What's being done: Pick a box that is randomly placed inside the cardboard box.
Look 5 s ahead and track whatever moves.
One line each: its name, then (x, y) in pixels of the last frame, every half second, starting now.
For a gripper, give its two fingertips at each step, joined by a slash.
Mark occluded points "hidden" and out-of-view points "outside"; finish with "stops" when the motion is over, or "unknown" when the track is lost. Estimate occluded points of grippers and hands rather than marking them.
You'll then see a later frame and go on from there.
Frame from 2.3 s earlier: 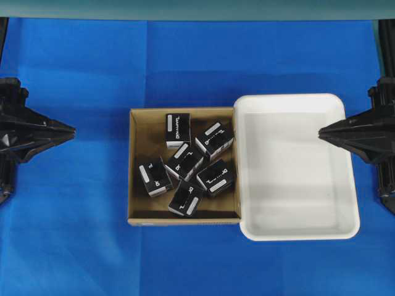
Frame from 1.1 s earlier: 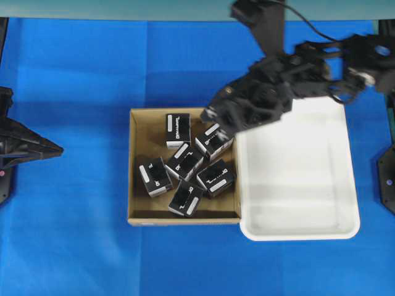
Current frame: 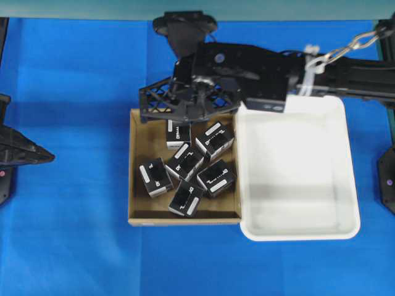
small black box with white label: (178, 130) (178, 130) (178, 130) (178, 130) (178, 130) (179, 130) (177, 129) (181, 121) (197, 101) (237, 97) (268, 100)
robot's right gripper: (179, 115)/(180, 114) (162, 121)/(191, 117) (156, 118)/(197, 115) (156, 125)/(195, 124) (159, 125)/(196, 125) (159, 125)/(196, 126) (163, 124)/(187, 127) (152, 113)/(178, 114) (174, 89)/(205, 87) (211, 87)/(243, 83) (250, 89)/(280, 87)

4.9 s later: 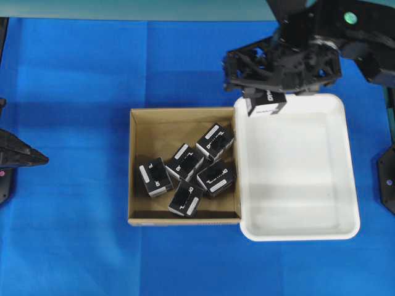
small black box with white label: (266, 96) (276, 115) (271, 120) (267, 122) (263, 125) (262, 125) stops
robot's right gripper: (245, 86)/(275, 84) (257, 105)/(285, 103) (254, 112)/(280, 112) (248, 116)/(272, 116) (247, 118)/(270, 118) (246, 119)/(270, 118) (240, 119)/(277, 119) (238, 117)/(275, 116) (225, 94)/(264, 86) (204, 85)/(239, 72) (208, 96)/(236, 74)

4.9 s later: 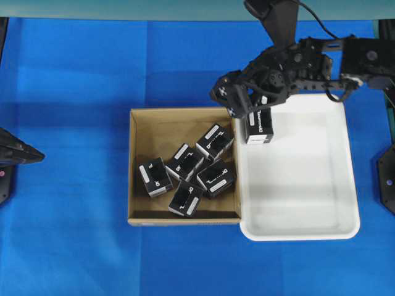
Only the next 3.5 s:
robot's left gripper: (43, 157)/(43, 157) (40, 156)/(40, 156) (40, 155)/(40, 155) (36, 153)/(36, 153) (37, 150)/(37, 150) (37, 146)/(37, 146) stops
robot's right gripper: (207, 95)/(238, 74) (221, 111)/(238, 84) (230, 147)/(235, 101) (277, 156)/(274, 102) (302, 160)/(298, 101) (309, 162)/(304, 105) stops

